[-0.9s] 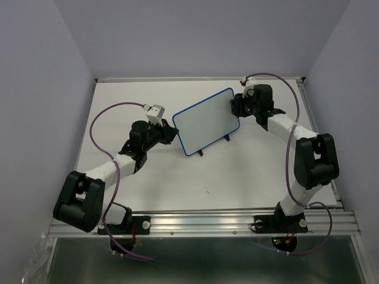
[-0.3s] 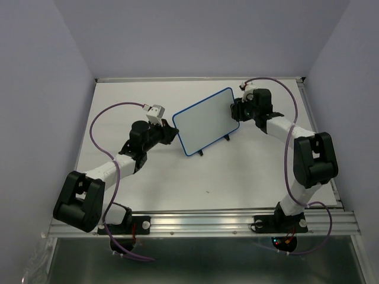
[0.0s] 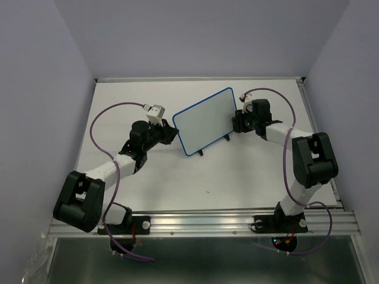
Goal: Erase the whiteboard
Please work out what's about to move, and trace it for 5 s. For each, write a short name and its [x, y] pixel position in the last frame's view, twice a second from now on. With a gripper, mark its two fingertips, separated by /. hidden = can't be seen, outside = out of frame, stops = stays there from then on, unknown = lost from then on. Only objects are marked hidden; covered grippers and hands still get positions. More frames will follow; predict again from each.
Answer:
small black eraser: [234, 123] [233, 104] [233, 111] [234, 111] [235, 113] [235, 116] [235, 108] [234, 111] [234, 108] [231, 104] [215, 111]
robot's right gripper: [232, 126]/[238, 125] [232, 105]/[237, 104] [232, 114]/[238, 112] [233, 120]/[239, 119] [233, 106]/[239, 104] [234, 121]/[240, 120] [234, 107]/[240, 106] [232, 119]/[238, 118] [232, 116]/[238, 115] [231, 105]/[237, 104] [211, 117]/[216, 114]

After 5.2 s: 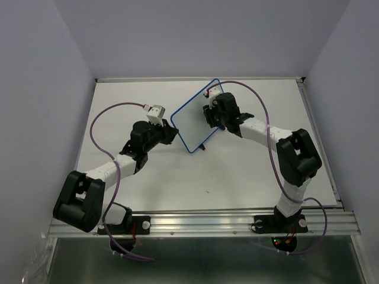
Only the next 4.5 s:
small black eraser: [207, 115] [201, 121] [217, 109] [217, 108] [206, 117] [195, 126] [224, 127] [256, 145] stops
robot's left gripper: [177, 129]/[178, 129] [176, 129]/[178, 129] [177, 129]/[178, 129] [177, 128]/[179, 129] [177, 128]/[179, 128] [177, 127]/[179, 128] [164, 127]/[181, 130] [127, 137]/[144, 127] [121, 150]/[136, 135] [111, 142]/[127, 127]
robot's right gripper: [205, 120]/[210, 117] [201, 125]/[207, 122] [220, 113]/[225, 110] [218, 110]/[224, 108] [190, 135]/[195, 131] [189, 136]/[194, 132] [242, 113]/[248, 113] [254, 142]/[260, 144] [250, 141]/[268, 149] [284, 108]/[303, 120]

